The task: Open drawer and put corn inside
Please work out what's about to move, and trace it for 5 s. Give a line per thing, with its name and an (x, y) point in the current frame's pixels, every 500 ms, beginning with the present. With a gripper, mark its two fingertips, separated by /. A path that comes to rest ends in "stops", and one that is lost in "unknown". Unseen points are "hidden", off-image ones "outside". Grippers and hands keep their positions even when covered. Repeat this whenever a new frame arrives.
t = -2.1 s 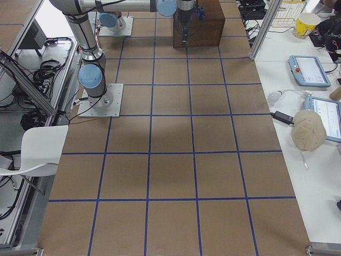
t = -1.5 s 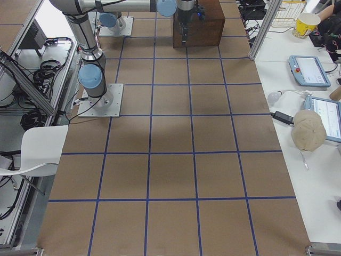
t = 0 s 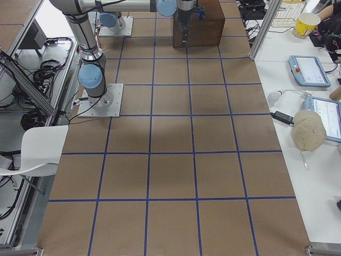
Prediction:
robot's left gripper: outside/(178, 2) outside/(180, 1) outside outside/(181, 1) (182, 3)/(182, 6) (183, 6)/(184, 9) (183, 8)/(184, 11) (183, 10)/(184, 13) stops

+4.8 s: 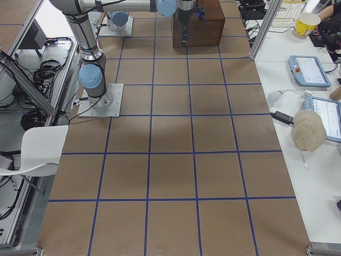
robot's left gripper: (183, 12)/(185, 14) (183, 13)/(185, 15) (184, 13)/(186, 15) (183, 11)/(185, 13) (182, 9)/(184, 11) (181, 8)/(183, 10) (181, 8)/(183, 9) (181, 7)/(183, 9) (181, 2)/(183, 5) outside/(182, 4) (177, 3)/(179, 8)

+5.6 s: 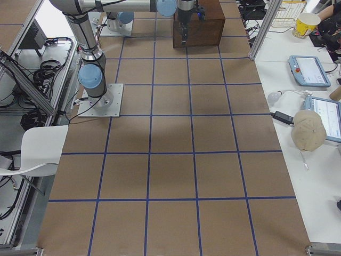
robot's left gripper: (175, 7)/(177, 11) (176, 9)/(177, 13) (176, 11)/(177, 13) (177, 10)/(178, 11) (180, 2)/(180, 4) outside outside (189, 1)/(189, 2) (188, 3)/(188, 4) (187, 6)/(188, 7) (186, 4)/(187, 8)

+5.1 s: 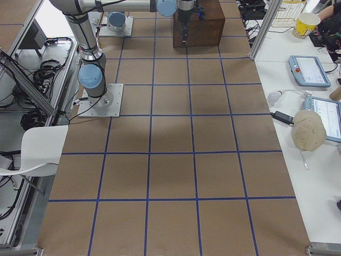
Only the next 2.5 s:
robot's left gripper: (186, 4)/(187, 8) outside/(186, 0) outside outside outside outside

